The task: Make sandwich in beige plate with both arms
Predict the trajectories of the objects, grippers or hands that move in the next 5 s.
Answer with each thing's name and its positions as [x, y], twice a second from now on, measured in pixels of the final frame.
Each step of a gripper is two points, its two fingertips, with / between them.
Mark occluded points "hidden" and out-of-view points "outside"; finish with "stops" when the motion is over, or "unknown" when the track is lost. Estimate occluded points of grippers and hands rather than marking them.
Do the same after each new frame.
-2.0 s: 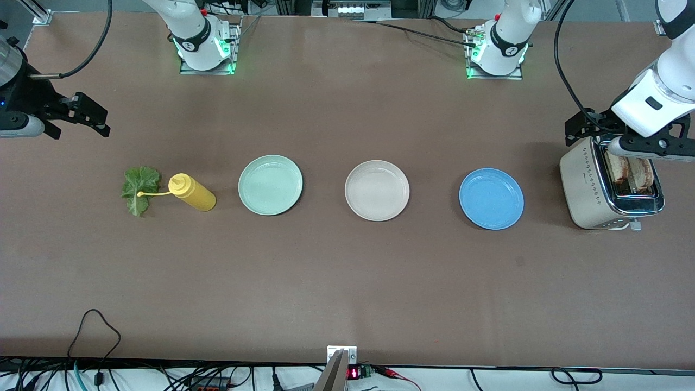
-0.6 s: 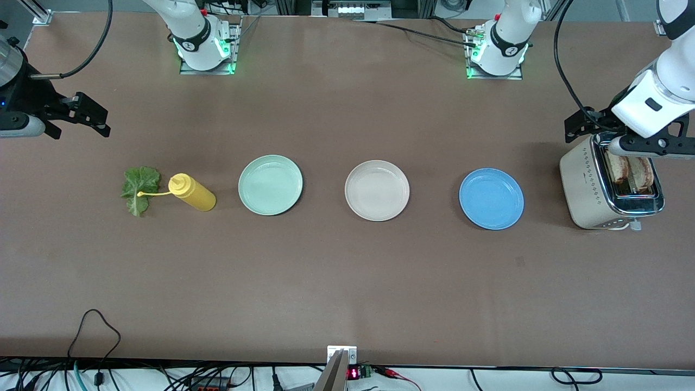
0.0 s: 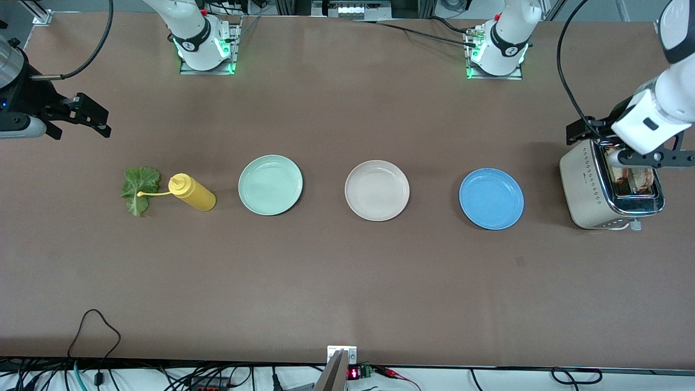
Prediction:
bread slice: [617, 169] [617, 169] [617, 169] [617, 169] [617, 169] [618, 169] [620, 169] [640, 159] [594, 163] [475, 153] [435, 166]
robot's left gripper: [569, 140]/[611, 141] [587, 160]/[629, 158] [605, 171]/[650, 169] [608, 172]/[649, 172] [605, 163]/[631, 163] [611, 168]/[634, 168] [618, 169]/[622, 169] [650, 152]/[654, 152] [600, 155]/[604, 155] [485, 154]/[488, 155] [409, 173]/[410, 173]
robot's right gripper: [62, 136]/[107, 134] [62, 136]/[107, 134] [62, 136]/[107, 134] [62, 136]/[107, 134] [62, 136]/[107, 134] [62, 136]/[107, 134] [62, 136]/[107, 134] [62, 136]/[107, 135] [63, 136]/[108, 134] [79, 155]/[113, 138] [94, 174]/[119, 148]

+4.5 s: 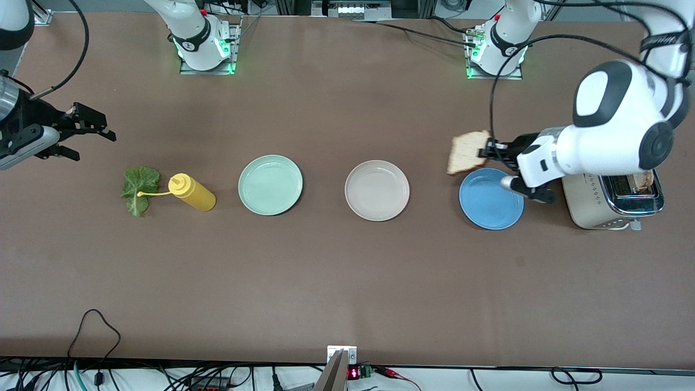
bread slice: [468, 152] [433, 166] [398, 181] [376, 189] stops
yellow mustard bottle: [192, 192] [192, 192] [192, 192] [192, 192] [192, 192] [192, 192] [192, 193] [186, 209] [206, 220] [238, 224] [261, 218]
robot's left gripper: [480, 154]/[482, 155] [407, 174]/[408, 175] [393, 189]/[393, 191] [387, 189]/[388, 190] [386, 186]/[388, 192] [400, 182]/[410, 199] [416, 180]/[430, 198] [449, 174]/[472, 192] [495, 164]/[530, 176] [544, 165]/[588, 173] [567, 145]/[611, 148]
robot's right gripper: [80, 157]/[113, 139] [95, 175]/[119, 148] [125, 195]/[141, 166] [162, 204]/[173, 176] [182, 207]/[192, 179] [193, 210]/[201, 182] [201, 206]/[207, 187] [197, 218]/[202, 201] [207, 236]/[212, 219] [232, 238]/[236, 222] [256, 232]/[260, 217]

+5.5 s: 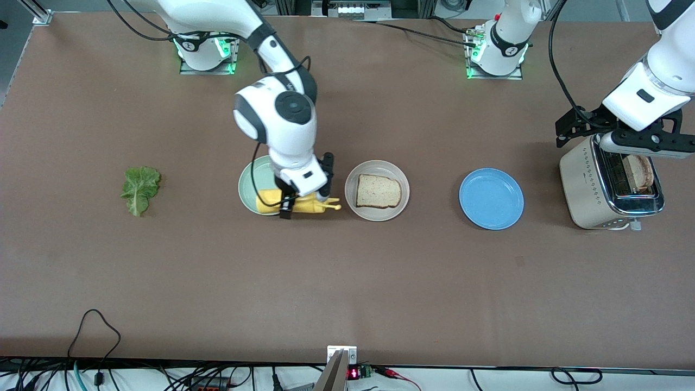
yellow mustard bottle: [292, 202] [315, 192] [321, 193] [327, 194] [304, 199] [261, 200] [231, 192] [213, 190] [198, 190] stops
robot's left gripper: [559, 144]/[604, 148] [569, 138]/[613, 141] [578, 125]/[623, 129] [588, 127]/[633, 132] stops
robot's right gripper: [287, 214]/[289, 200] [304, 204]/[305, 192] [316, 200]/[316, 190] [316, 205]/[317, 194] [297, 210]/[301, 197] [255, 211]/[259, 195] [228, 203]/[232, 187] [208, 205]/[211, 190] [208, 201]/[210, 187] stops

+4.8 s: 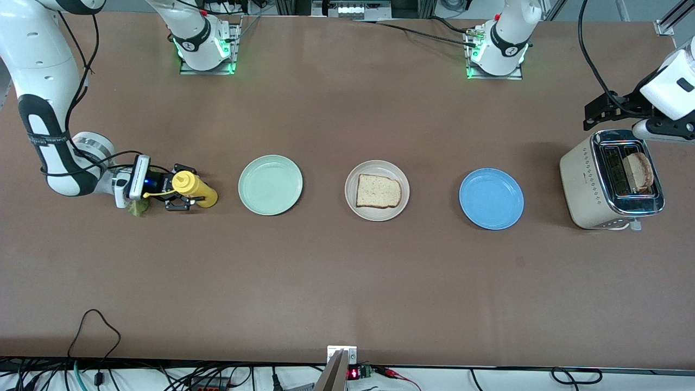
green lettuce leaf: [140, 189] [140, 189] [140, 189] [140, 189] [140, 189] [140, 189] [140, 189] [140, 189] [140, 188] [120, 185] [113, 181]
robot's right gripper: [206, 198]/[208, 185] [202, 203]/[206, 184] [187, 210]/[193, 182] [160, 203]/[165, 174] [115, 205]/[126, 177] [94, 209]/[115, 189] [111, 208]/[137, 199] [120, 211]/[144, 205] [131, 210]/[136, 209] [109, 210]/[110, 209] [84, 202]/[86, 200]

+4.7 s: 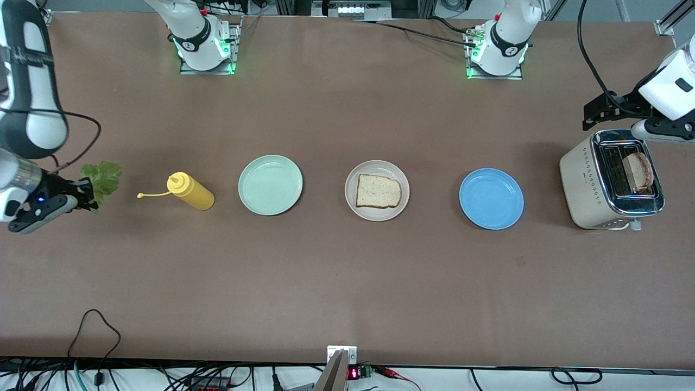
green lettuce leaf: [101, 182] [125, 180] [150, 177] [246, 166] [321, 188] [356, 195] [360, 193] [373, 193] stops
robot's left gripper: [585, 127]/[630, 131] [585, 127]/[630, 131] [585, 127]/[629, 131] [584, 127]/[629, 131] [584, 127]/[628, 132] [584, 127]/[628, 132] [584, 127]/[628, 132] [584, 127]/[628, 132] [584, 127]/[628, 132] [578, 126]/[619, 129] [607, 150]/[643, 147]
robot's right gripper: [94, 207]/[96, 206] [91, 196]/[92, 194] [169, 187]/[169, 185] [278, 170]/[278, 168] [349, 188]/[350, 186] [384, 197]/[384, 195] [385, 196]/[386, 193] [381, 201]/[386, 180] [320, 199]/[343, 170] [263, 197]/[298, 184] [174, 208]/[214, 204]

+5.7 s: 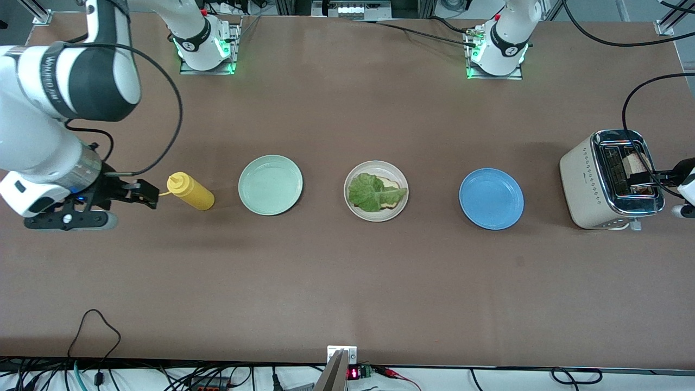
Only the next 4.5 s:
bread slice: [636, 171] [641, 168] [645, 165] [658, 163] [629, 168] [532, 181] [433, 190] [403, 191] [390, 190] [377, 189]
robot's left gripper: [630, 183]/[667, 183] [627, 173]/[648, 173] [636, 165]/[641, 165] [677, 147]/[682, 147] [652, 160]/[656, 161] [533, 172]/[536, 174] [437, 184]/[439, 185] [395, 187]/[396, 189] [386, 181]/[386, 183] [389, 185]/[390, 187]
robot's right gripper: [110, 206]/[152, 205] [85, 192]/[127, 193] [76, 180]/[117, 181] [77, 155]/[118, 158] [71, 139]/[114, 142] stops

